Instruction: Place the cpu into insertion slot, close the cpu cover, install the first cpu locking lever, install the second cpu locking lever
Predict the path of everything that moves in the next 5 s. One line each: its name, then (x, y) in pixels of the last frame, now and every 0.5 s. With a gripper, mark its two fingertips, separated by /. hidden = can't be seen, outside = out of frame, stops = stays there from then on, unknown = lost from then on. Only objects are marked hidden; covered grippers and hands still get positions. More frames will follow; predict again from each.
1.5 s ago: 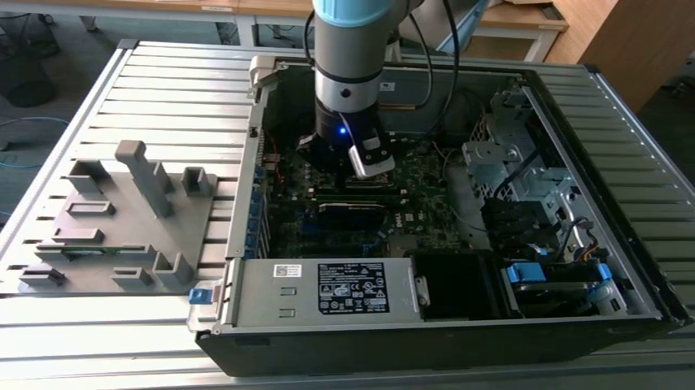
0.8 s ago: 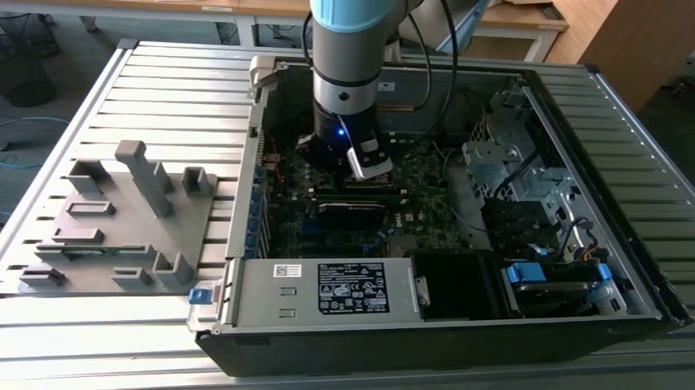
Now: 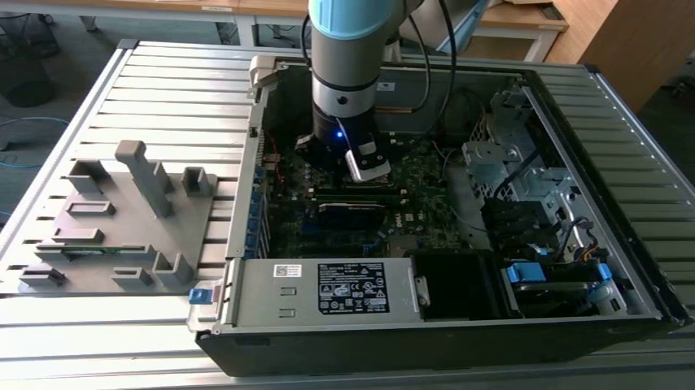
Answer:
gripper: (340, 184)/(340, 184) (341, 185)/(341, 185) (340, 185)/(340, 185) (339, 183)/(339, 183) (339, 183)/(339, 183) (340, 180)/(340, 180) (340, 173)/(340, 173) (341, 167)/(341, 167) (341, 162)/(341, 162) (345, 162)/(345, 162) (351, 162)/(351, 162)

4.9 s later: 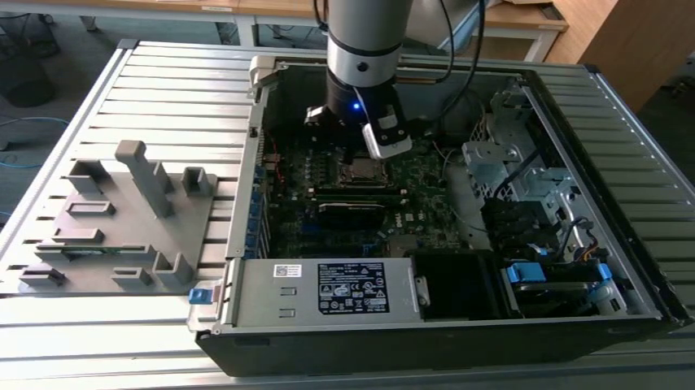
gripper: (351, 162)/(351, 162) (353, 163)/(353, 163) (353, 166)/(353, 166) (353, 169)/(353, 169) (353, 172)/(353, 172) (353, 176)/(352, 176) (350, 178)/(350, 178) (347, 181)/(347, 181) (345, 183)/(345, 183) (343, 185)/(343, 185) (341, 187)/(341, 187)

